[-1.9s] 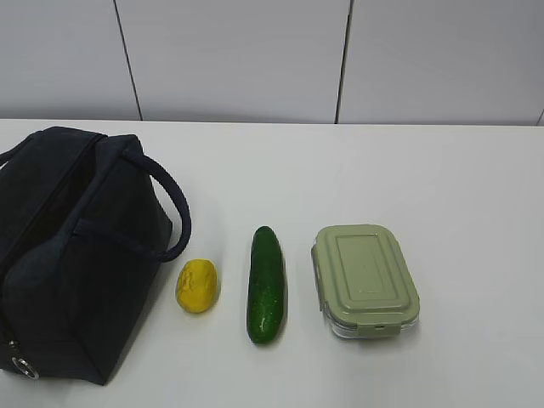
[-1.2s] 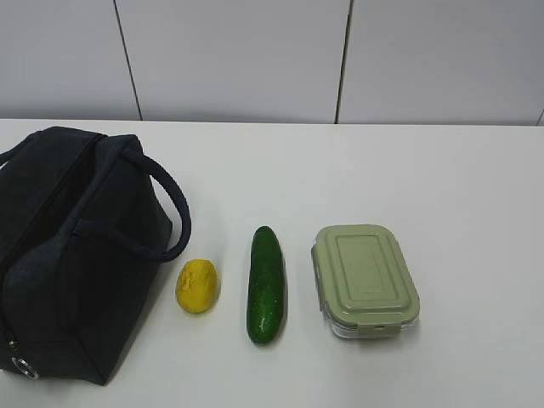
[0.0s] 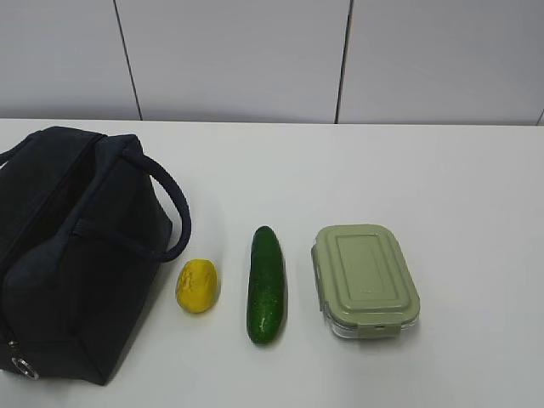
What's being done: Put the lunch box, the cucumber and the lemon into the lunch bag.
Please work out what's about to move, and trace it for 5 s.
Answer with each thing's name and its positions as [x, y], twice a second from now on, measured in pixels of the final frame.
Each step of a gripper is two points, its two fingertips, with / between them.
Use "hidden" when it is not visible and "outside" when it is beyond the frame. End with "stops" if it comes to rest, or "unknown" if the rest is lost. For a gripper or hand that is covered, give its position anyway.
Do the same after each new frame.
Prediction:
robot's right gripper: outside outside [457, 250]/[497, 245] [419, 205]/[453, 213] [434, 188]/[457, 206] [422, 239]/[443, 254] [426, 244]/[447, 259] [406, 250]/[428, 268] [396, 244]/[413, 259] [390, 257]/[410, 276] [384, 252]/[401, 269]

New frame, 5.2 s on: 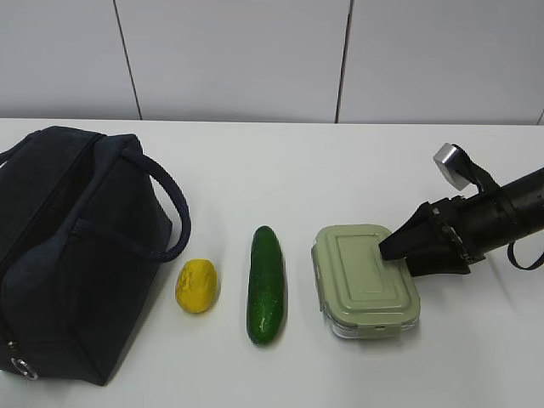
robot's right gripper: [384, 252]/[401, 268] [383, 257]/[400, 272] [380, 265]/[397, 282] [379, 263]/[397, 282] [380, 266]/[398, 285] [378, 267]/[397, 286] [379, 268]/[394, 284] stops

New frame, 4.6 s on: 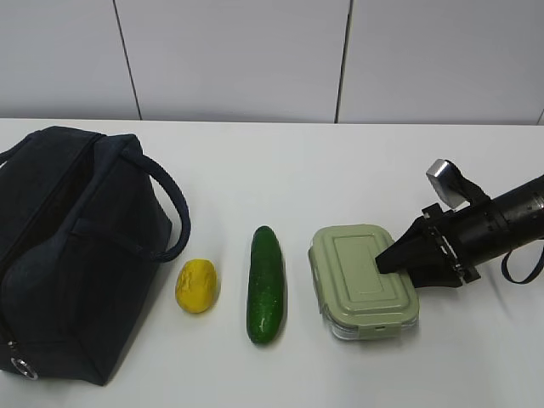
green-lidded lunch box: [364, 281] [364, 281] [364, 281] [363, 278] [362, 276] [362, 276] [362, 276] [362, 275] [362, 273] [363, 271] [365, 266]
robot's right gripper: [380, 268]/[392, 283] [380, 268]/[392, 283] [379, 268]/[392, 282] [378, 264]/[390, 279] [378, 263]/[390, 278] [378, 263]/[390, 279] [378, 263]/[390, 278] [378, 263]/[389, 278] [378, 260]/[390, 276] [378, 259]/[390, 275] [381, 252]/[393, 267]

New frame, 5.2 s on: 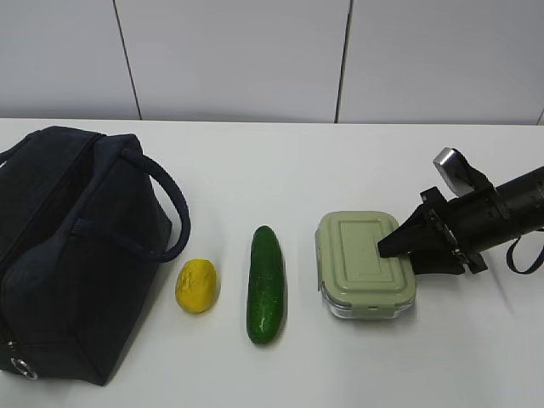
dark navy lunch bag: [81, 253] [81, 253] [81, 253] [81, 253] [81, 253] [84, 250] [88, 246] [92, 242] [117, 220] [120, 214] [100, 210]
green-lidded lunch box: [366, 264] [366, 251] [368, 239] [371, 195] [371, 175] [319, 141] [266, 107] [214, 74] [182, 76] [167, 83] [179, 144]
robot's left gripper: outside outside outside outside outside outside [9, 203]/[21, 201] [56, 184]/[56, 184] [86, 157]/[86, 157] [91, 149]/[92, 148] [92, 145]/[92, 145]
robot's right gripper: [381, 251]/[393, 267] [382, 239]/[395, 255] [384, 225]/[397, 241] [390, 183]/[402, 200] [393, 162]/[404, 181] [369, 147]/[381, 167] [288, 117]/[301, 139] [248, 52]/[260, 80] [222, 53]/[236, 81] [203, 70]/[216, 99] [208, 128]/[225, 149]

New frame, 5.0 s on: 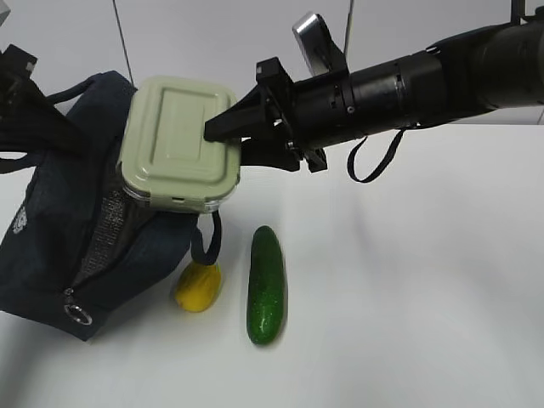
dark navy lunch bag: [100, 210] [105, 206] [113, 200] [126, 189] [126, 202] [120, 209] [117, 213] [119, 215] stops
green-lidded lunch box: [179, 144] [180, 160] [174, 168] [156, 164] [144, 181] [137, 188] [136, 192] [136, 193] [136, 193] [133, 206] [133, 210]
robot's left gripper: [92, 145]/[92, 145] [110, 134]/[110, 134] [120, 126]/[120, 126] [128, 113]/[128, 113] [137, 132]/[137, 132] [140, 139]/[140, 139] [141, 141]/[141, 141] [142, 146]/[142, 146] stops
robot's right gripper: [208, 128]/[225, 149] [209, 147]/[228, 164] [187, 161]/[206, 177] [168, 147]/[190, 161] [157, 177]/[177, 191] [147, 186]/[167, 201] [145, 187]/[164, 203] [147, 191]/[165, 207] [145, 191]/[164, 207] [144, 200]/[164, 216] [144, 200]/[165, 217]

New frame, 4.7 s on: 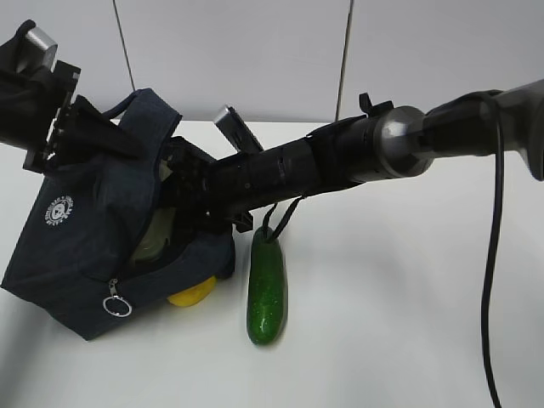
dark navy lunch bag: [117, 218] [118, 218] [117, 218] [115, 218] [104, 217] [97, 215] [90, 213] [73, 215] stops
green-lidded lunch box: [133, 206] [132, 213] [131, 218] [130, 223] [122, 229] [111, 230] [99, 231] hidden hidden hidden hidden
robot's left gripper: [144, 149]/[144, 149] [144, 149]/[144, 149] [144, 149]/[144, 149] [135, 147]/[135, 147] [102, 148]/[102, 147] [87, 178]/[87, 178] [54, 158]/[54, 157] [23, 164]/[24, 164] stops
robot's right gripper: [144, 200]/[164, 217] [142, 195]/[163, 214] [135, 193]/[156, 213] [150, 183]/[168, 204] [163, 182]/[187, 196] [205, 178]/[233, 184] [251, 196]/[283, 194] [256, 206]/[290, 206] [254, 244]/[297, 243] [238, 257]/[280, 258] [242, 272]/[283, 272]

